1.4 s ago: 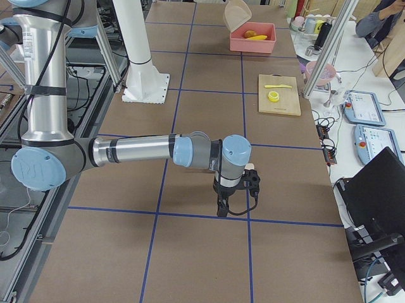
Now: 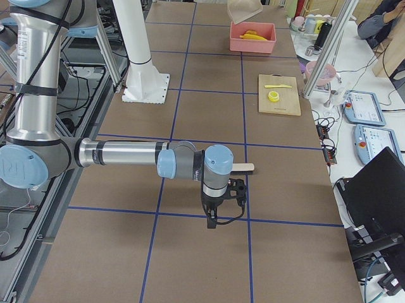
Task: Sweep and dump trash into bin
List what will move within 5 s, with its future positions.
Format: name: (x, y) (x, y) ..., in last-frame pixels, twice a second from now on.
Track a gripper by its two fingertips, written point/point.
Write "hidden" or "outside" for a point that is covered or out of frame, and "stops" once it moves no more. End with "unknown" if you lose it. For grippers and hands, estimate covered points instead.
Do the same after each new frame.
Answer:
beige dustpan: (243, 8) (231, 26) (219, 45) (207, 64) (204, 67) (201, 71) stops
robot's left gripper: outside (230, 13)/(225, 13) (221, 36)/(216, 36) (210, 55)/(205, 54) (205, 59)/(200, 58) (203, 62)/(198, 61) (203, 63)/(198, 62) (207, 61)/(194, 59) (211, 53)/(198, 53) (229, 33)/(217, 36) (239, 8)/(232, 13)
robot's right gripper: (209, 203)/(210, 225) (211, 201)/(213, 223) (212, 194)/(215, 216) stops

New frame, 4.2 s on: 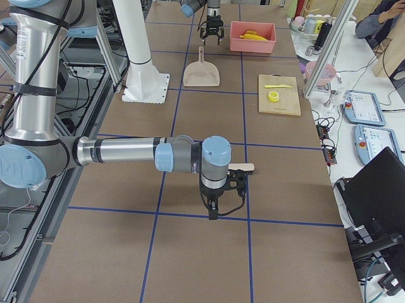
robot's left gripper: (218, 45)/(205, 46) (237, 18)/(228, 23) (237, 1)/(233, 6) outside outside outside outside outside outside outside outside

